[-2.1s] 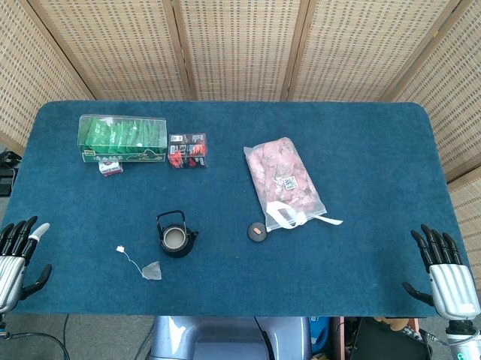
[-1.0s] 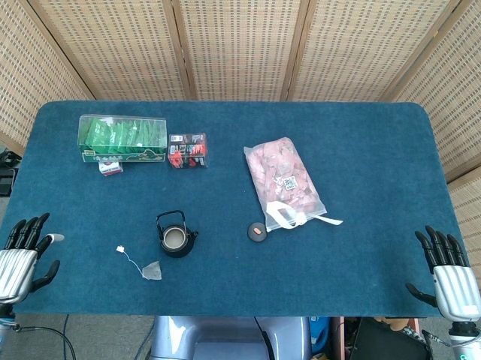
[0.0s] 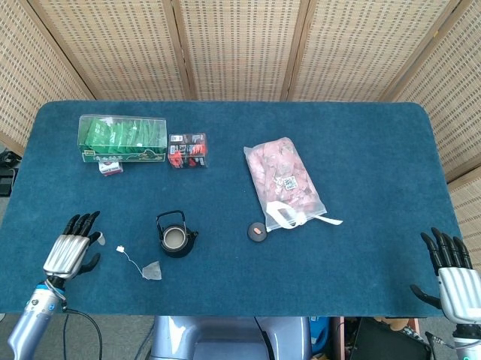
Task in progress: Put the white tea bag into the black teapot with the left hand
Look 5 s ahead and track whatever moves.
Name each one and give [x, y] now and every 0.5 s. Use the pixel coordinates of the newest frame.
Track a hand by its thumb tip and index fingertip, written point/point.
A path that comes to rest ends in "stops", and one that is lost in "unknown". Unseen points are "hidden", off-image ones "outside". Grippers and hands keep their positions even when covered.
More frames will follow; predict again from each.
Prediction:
white tea bag: [150, 270] [150, 270] [150, 270] [150, 270] [150, 270] [150, 270] [149, 268] [162, 264] [178, 259] [183, 250] [186, 240]
left robot hand: [98, 254]/[103, 244] [110, 254]/[114, 245] [116, 254]/[120, 248] [119, 253]/[122, 248] [122, 252]/[122, 250] [124, 249]/[124, 247] [137, 250]/[138, 248] [151, 251]/[152, 248] [159, 245]/[161, 243] [165, 235]/[167, 233] [165, 229]/[167, 226]
right robot hand: [411, 286]/[422, 234] [414, 287]/[425, 235] [417, 287]/[429, 236] [418, 288]/[430, 236] stops

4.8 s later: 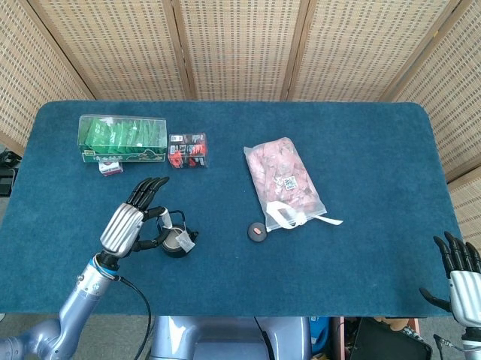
white tea bag: [185, 241] [187, 239] [176, 237] stops
left robot hand: [168, 229]/[169, 227] [162, 228]/[163, 226] [153, 225]/[154, 223] [147, 231]/[148, 228] [140, 241]/[140, 239] [123, 251]/[124, 248] [113, 260]/[119, 247] [110, 256]/[120, 237] [118, 256]/[134, 234] [136, 260]/[157, 238] [148, 262]/[170, 240]
right robot hand: [420, 288]/[434, 237] [420, 287]/[433, 236] [418, 287]/[431, 236] [417, 287]/[429, 236] [417, 287]/[428, 236] [414, 287]/[425, 235] [414, 287]/[424, 235] [415, 288]/[426, 236] [416, 288]/[427, 236] [417, 289]/[429, 237] [418, 289]/[431, 237]

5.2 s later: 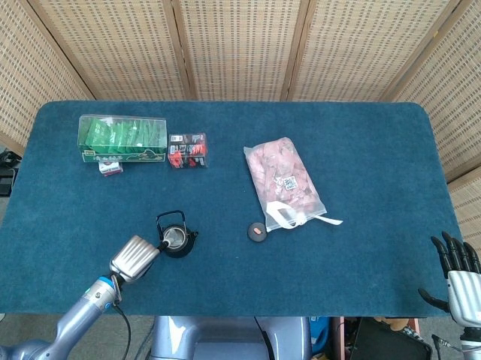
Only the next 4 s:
left robot hand: [152, 263]/[172, 241] [154, 260]/[173, 240] [155, 264]/[172, 243] [155, 266]/[172, 245] [155, 264]/[172, 244] [155, 259]/[170, 239] [142, 250]/[157, 225] [106, 249]/[115, 216] [77, 258]/[79, 220]
right robot hand: [419, 289]/[432, 238] [420, 289]/[433, 238] [420, 290]/[434, 238] [420, 290]/[434, 239] [421, 291]/[434, 239] [420, 291]/[434, 239] [418, 288]/[431, 237] [413, 286]/[423, 234] [408, 285]/[416, 232]

